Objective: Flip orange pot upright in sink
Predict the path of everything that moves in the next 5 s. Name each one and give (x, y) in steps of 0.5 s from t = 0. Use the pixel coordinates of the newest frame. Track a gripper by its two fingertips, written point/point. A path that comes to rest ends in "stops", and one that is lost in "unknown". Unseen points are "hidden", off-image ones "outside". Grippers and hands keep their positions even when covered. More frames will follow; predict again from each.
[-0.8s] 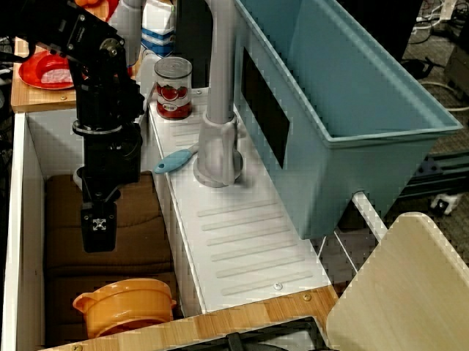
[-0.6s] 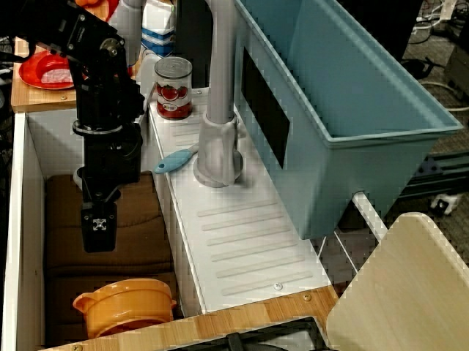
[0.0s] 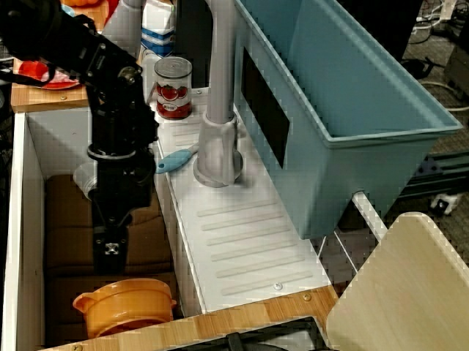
orange pot: (127, 310) (127, 310) (127, 310) (127, 310) (127, 310) (127, 310) (127, 310) (127, 310) (126, 309) (127, 303) (119, 296)
black robot gripper: (110, 273)/(113, 243) (125, 274)/(128, 244) (115, 275)/(118, 245) (105, 276)/(108, 246) (109, 273)/(112, 243) (116, 279)/(118, 249) (119, 291)/(121, 262) (114, 299)/(117, 274) (117, 297)/(118, 282) (119, 289)/(119, 281) (109, 280)/(111, 273)

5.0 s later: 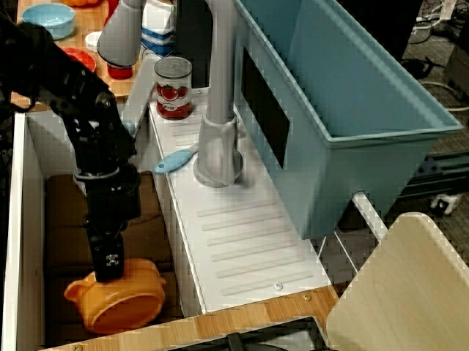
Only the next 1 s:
orange pot: (119, 296) (139, 314) (138, 314)
black robot gripper: (109, 280)/(111, 273) (69, 293)/(74, 285) (58, 305)/(65, 298)

